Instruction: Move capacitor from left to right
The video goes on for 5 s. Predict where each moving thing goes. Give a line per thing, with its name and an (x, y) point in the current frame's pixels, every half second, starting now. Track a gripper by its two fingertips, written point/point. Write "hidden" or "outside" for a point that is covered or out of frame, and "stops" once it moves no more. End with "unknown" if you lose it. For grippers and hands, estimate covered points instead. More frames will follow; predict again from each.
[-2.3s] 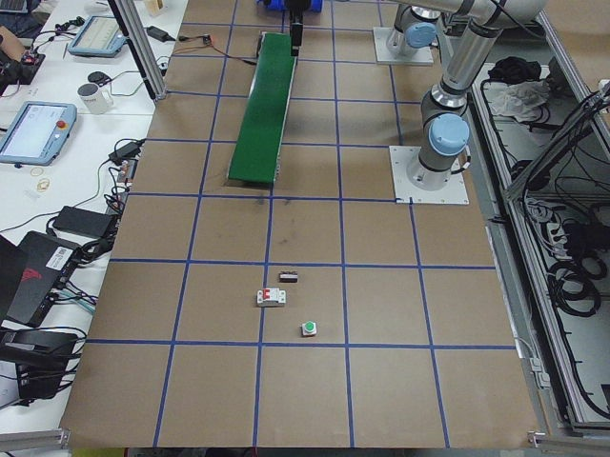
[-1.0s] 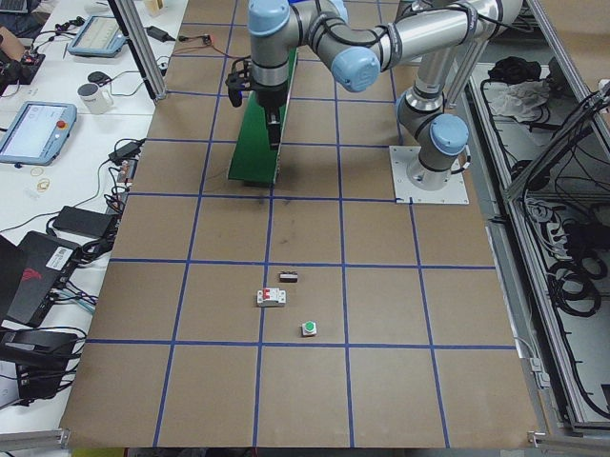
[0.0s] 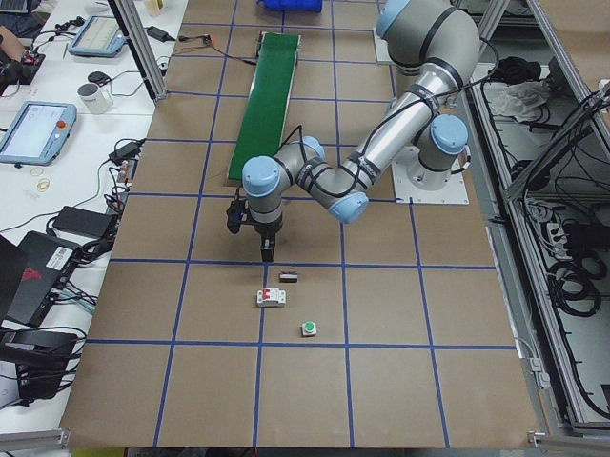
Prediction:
dark cylindrical capacitor: (288, 277) (288, 277) (288, 277) (288, 277) (288, 277) (288, 277) (279, 250) (269, 217) (259, 185) (255, 171) (252, 159)
robot's left gripper: (271, 259)/(273, 232) (275, 273)/(277, 246) (279, 275)/(280, 249) (284, 285)/(285, 258) (288, 282)/(289, 260) (289, 278)/(290, 266) (291, 271)/(292, 261) (280, 242)/(282, 232) (266, 192)/(267, 184) (262, 159)/(263, 152) (258, 158)/(259, 151)

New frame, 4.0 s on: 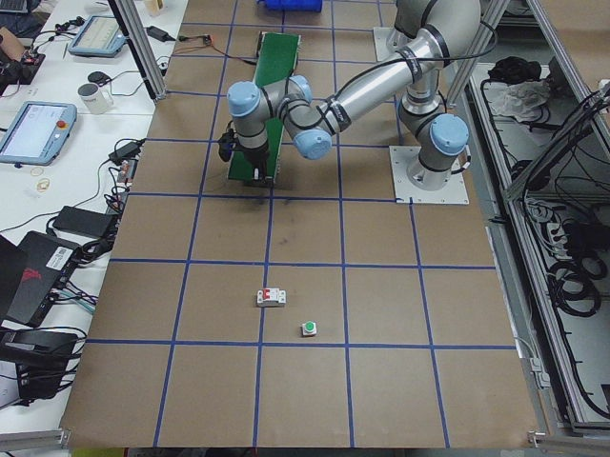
dark cylindrical capacitor: (258, 182) (255, 170) (252, 158) (250, 150) (250, 150) (251, 151) (252, 146) (254, 136) (255, 130) (258, 121) (259, 112)
robot's left gripper: (265, 188)/(266, 180) (262, 158)/(263, 151) (257, 158)/(258, 150) (253, 155)/(254, 148) (251, 155)/(252, 148) (250, 154)/(252, 145) (251, 144)/(253, 124) (265, 109)/(267, 90) (285, 75)/(286, 56) (282, 67)/(282, 48) (282, 65)/(282, 45)
robot's right gripper: outside outside outside outside outside outside outside outside outside (280, 14)/outside (274, 23)/(275, 7)

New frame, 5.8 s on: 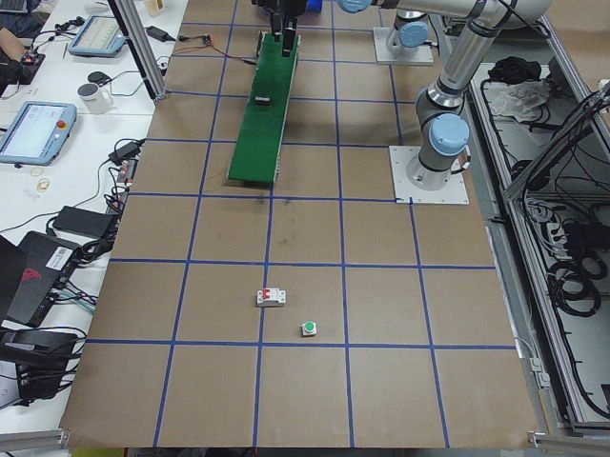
dark cylindrical capacitor: (262, 100) (264, 92) (266, 84) (268, 77) (270, 70) (271, 64) (272, 57) (273, 51) hidden hidden hidden
robot's right gripper: (277, 42)/(275, 37) (277, 43)/(277, 37) (274, 44)/(275, 38) (273, 43)/(274, 37) (273, 43)/(273, 37) (273, 43)/(272, 37) (271, 46)/(272, 40) (271, 50)/(273, 44) (273, 50)/(274, 45) (269, 31)/(269, 28) outside

